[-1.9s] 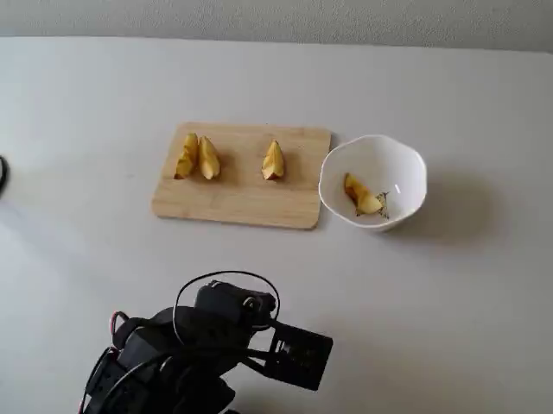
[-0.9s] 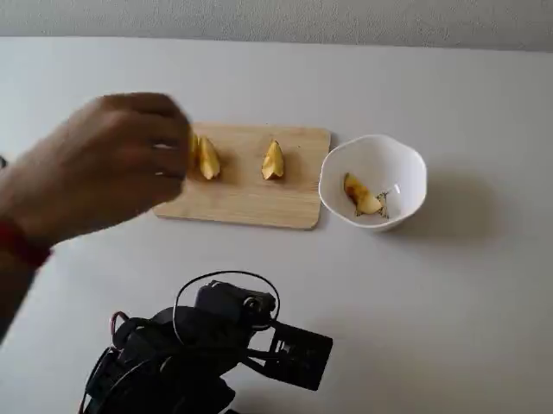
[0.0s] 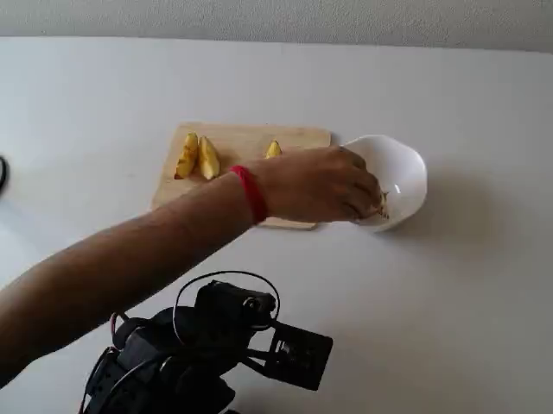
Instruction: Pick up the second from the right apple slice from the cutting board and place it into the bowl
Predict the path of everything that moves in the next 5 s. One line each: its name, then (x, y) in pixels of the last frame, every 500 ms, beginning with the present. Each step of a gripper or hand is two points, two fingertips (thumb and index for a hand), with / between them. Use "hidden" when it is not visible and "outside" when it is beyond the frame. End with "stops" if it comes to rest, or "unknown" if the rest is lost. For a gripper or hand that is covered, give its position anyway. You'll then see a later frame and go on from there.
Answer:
black robot gripper: (232, 359)/(223, 352) (232, 359)/(223, 352) (232, 359)/(223, 352) (232, 359)/(223, 352) (232, 359)/(223, 352) (232, 359)/(223, 352) (231, 358)/(223, 351) (230, 353)/(222, 346) (233, 311)/(225, 304) (241, 220)/(227, 215) (253, 188)/(232, 178)
human hand: (354, 191)/(366, 179) (364, 193)/(382, 179) (282, 168)/(297, 155) (200, 143)/(212, 131) (135, 123)/(143, 112) outside outside outside outside outside outside

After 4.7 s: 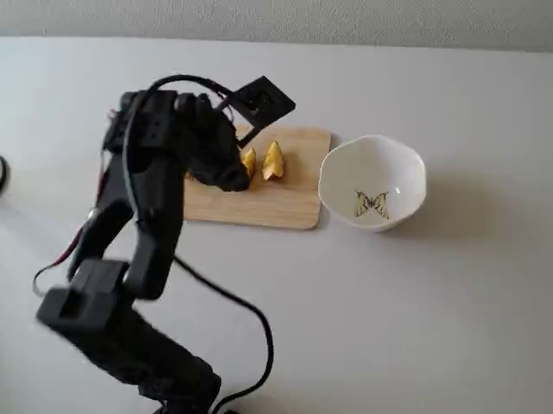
apple slice: (243, 169) (243, 169) (241, 136) (384, 133) (374, 185) (372, 196) stops
black robot gripper: (245, 186)/(226, 181) (259, 190)/(235, 176) (246, 150)/(230, 141) (380, 156)/(373, 139) (312, 155)/(306, 141) (223, 299)/(216, 289) (225, 348)/(216, 341) (230, 353)/(221, 346) stops

